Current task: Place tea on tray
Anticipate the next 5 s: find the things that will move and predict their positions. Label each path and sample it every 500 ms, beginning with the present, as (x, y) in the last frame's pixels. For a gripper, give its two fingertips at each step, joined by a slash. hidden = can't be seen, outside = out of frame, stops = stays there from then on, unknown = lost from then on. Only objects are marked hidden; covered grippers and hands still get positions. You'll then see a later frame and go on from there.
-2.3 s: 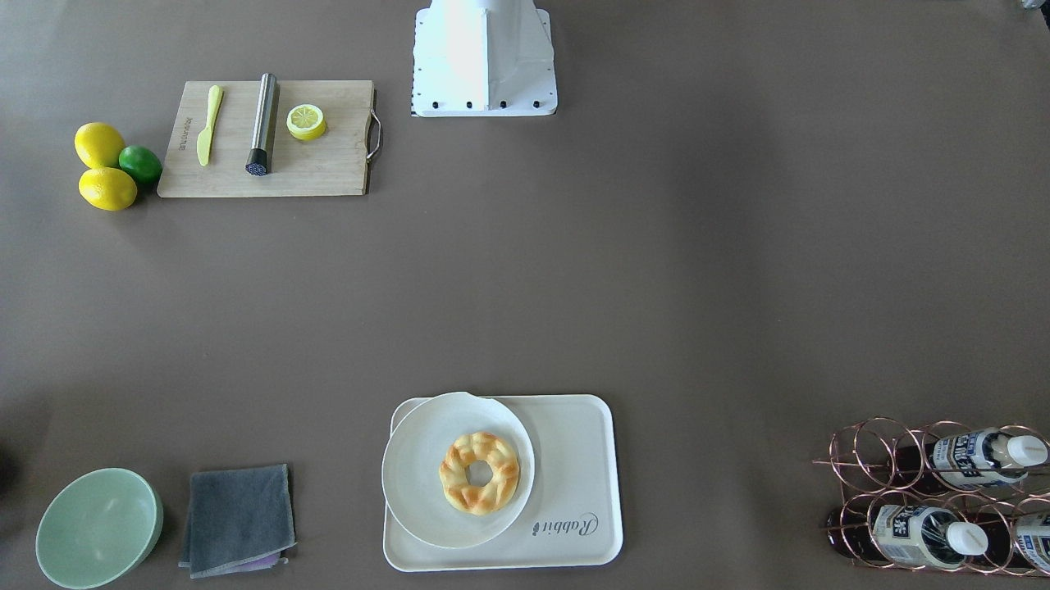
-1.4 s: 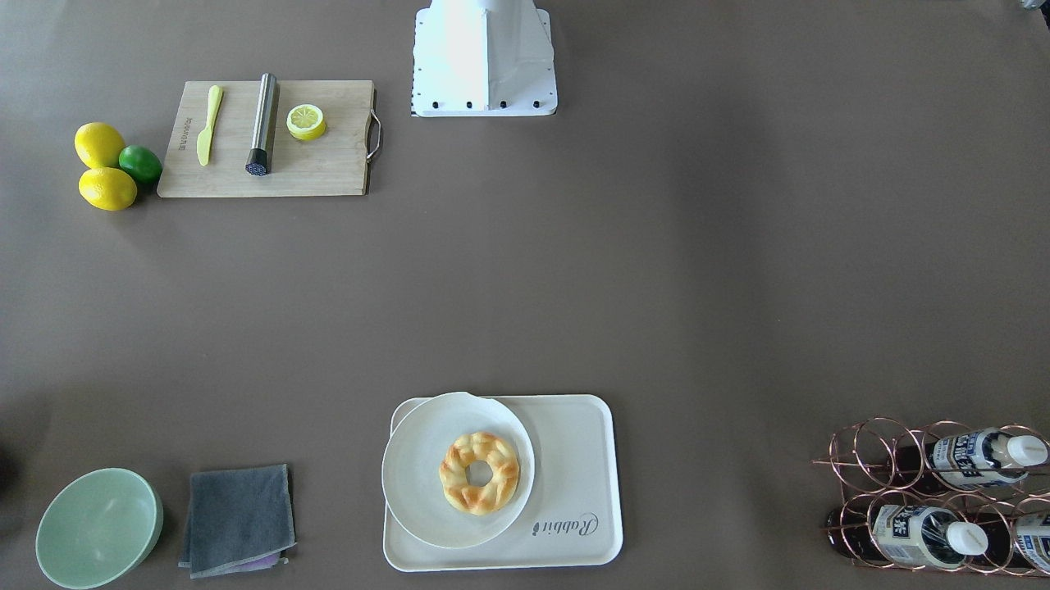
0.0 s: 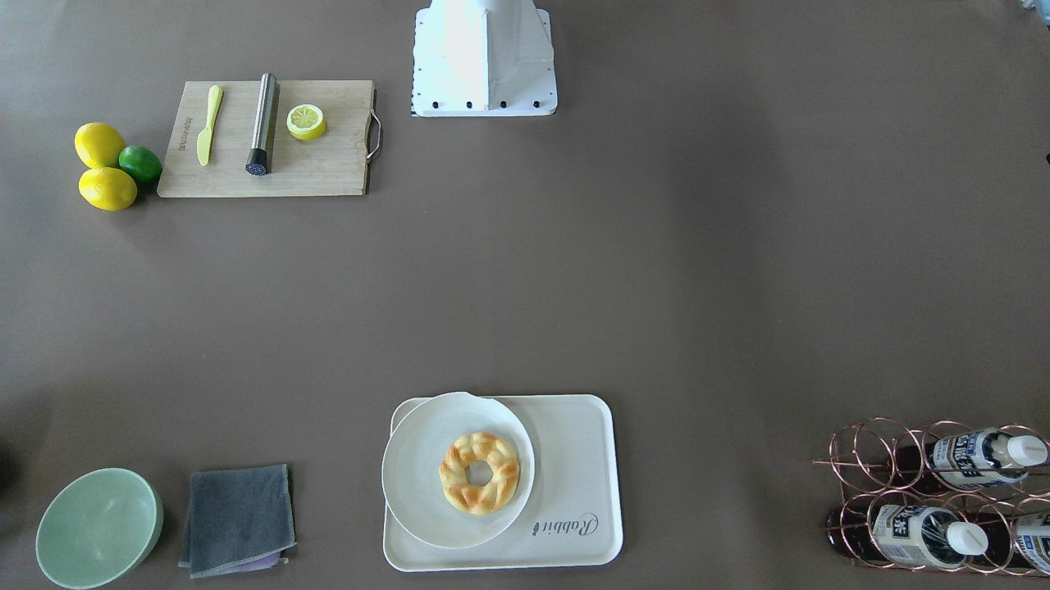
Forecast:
dark tea bottle with white cap: (971, 457) (971, 457) (971, 457) (971, 457) (971, 457) (971, 457) (971, 457) (971, 457) (973, 457) (977, 456) (991, 430)
robot's left gripper: outside outside outside/(1045, 162) outside outside outside/(998, 380) outside/(987, 416) outside/(993, 445) (1046, 457)/(1002, 452) (1037, 456)/(1008, 452) outside/(1047, 452)

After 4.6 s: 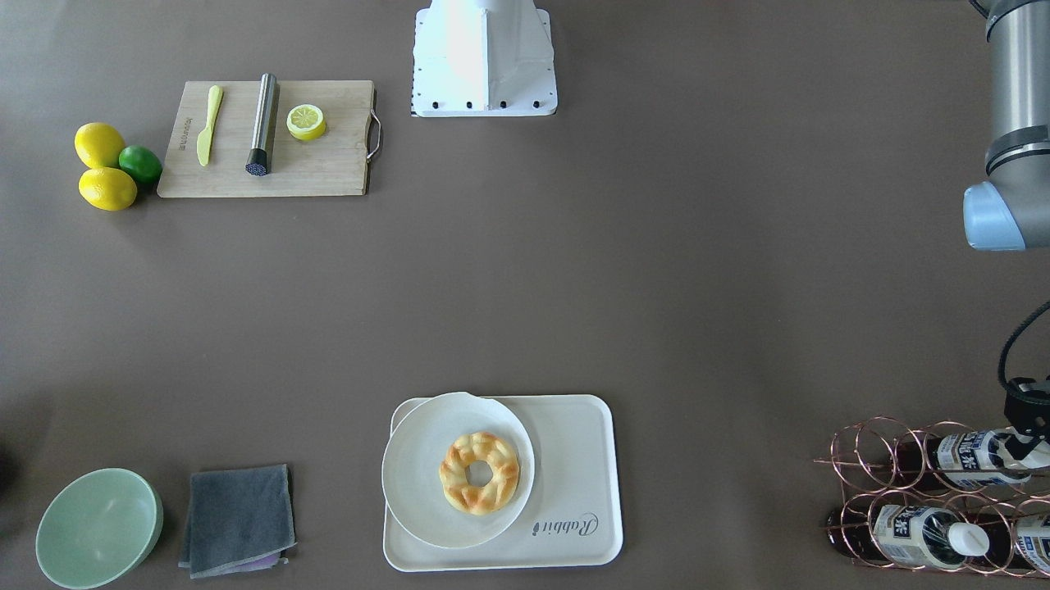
dark tea bottle with white cap: (978, 456) (994, 424) (996, 388) (876, 322) (719, 276) (549, 235) (516, 225) (504, 220) stops
robot's left gripper: (1038, 456)/(1009, 452) outside outside (980, 289)/(949, 284) (706, 249)/(678, 245) (556, 191)/(530, 188) (514, 185)/(489, 182) (507, 181)/(484, 178) (504, 177)/(481, 174) (513, 176)/(478, 170) (552, 171)/(498, 162)

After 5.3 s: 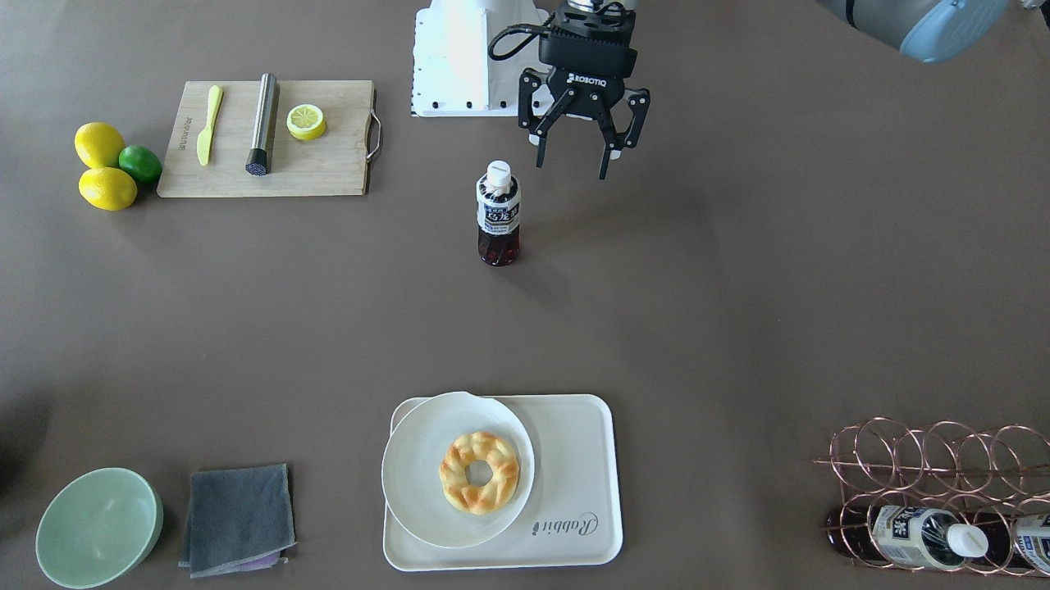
dark tea bottle with white cap: (499, 216) (499, 216) (499, 216) (499, 216) (499, 216) (499, 216) (502, 217) (514, 260) (533, 341) (552, 422) (562, 457)
robot's left gripper: (596, 174)/(540, 163) (681, 173)/(619, 160) (744, 187)/(673, 173) (778, 206)/(701, 194) (861, 218)/(784, 201) (900, 218)/(825, 199) (901, 222)/(826, 203) (904, 224)/(829, 205) (926, 236)/(850, 219) (937, 249)/(861, 232) (938, 250)/(862, 234)
robot's right gripper: outside (124, 173)/(61, 190) (321, 164)/(260, 176) (455, 113)/(394, 119) (521, 138)/(461, 141) (531, 173)/(479, 176) (516, 183)/(492, 184) (530, 203)/(504, 203) (589, 331)/(559, 329) (597, 439)/(568, 435) (595, 450)/(558, 446)

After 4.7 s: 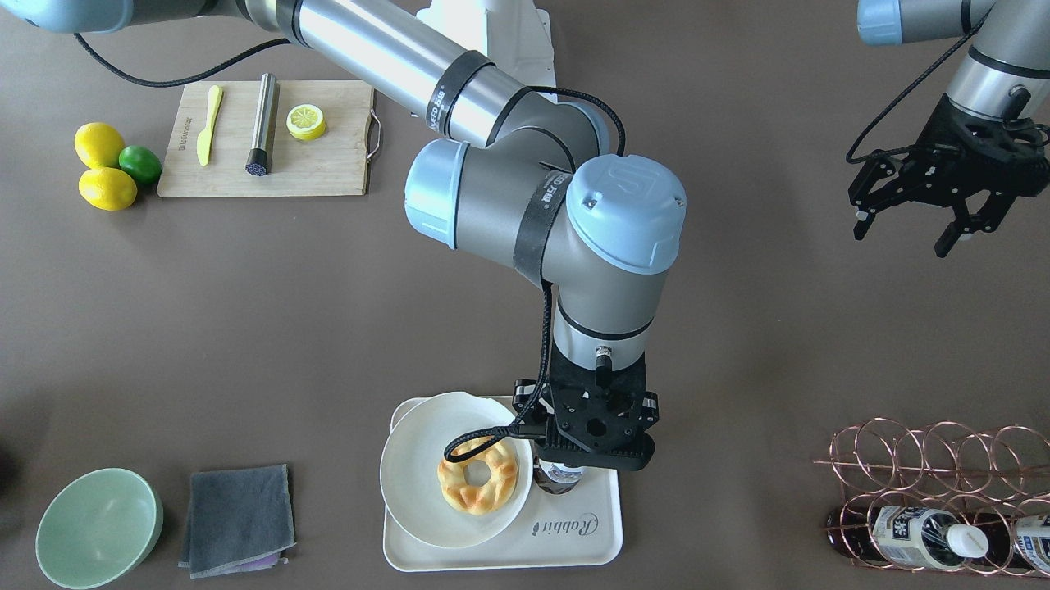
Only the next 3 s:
robot's left gripper: (937, 251)/(861, 234) (939, 249)/(863, 232) (980, 227)/(903, 210) (1020, 196)/(948, 180) (1021, 197)/(951, 183) outside/(1025, 158) outside
robot's right gripper: (589, 449)/(560, 446) (612, 447)/(560, 442) (584, 409)/(494, 407) (326, 333)/(240, 341) (14, 286)/outside outside outside

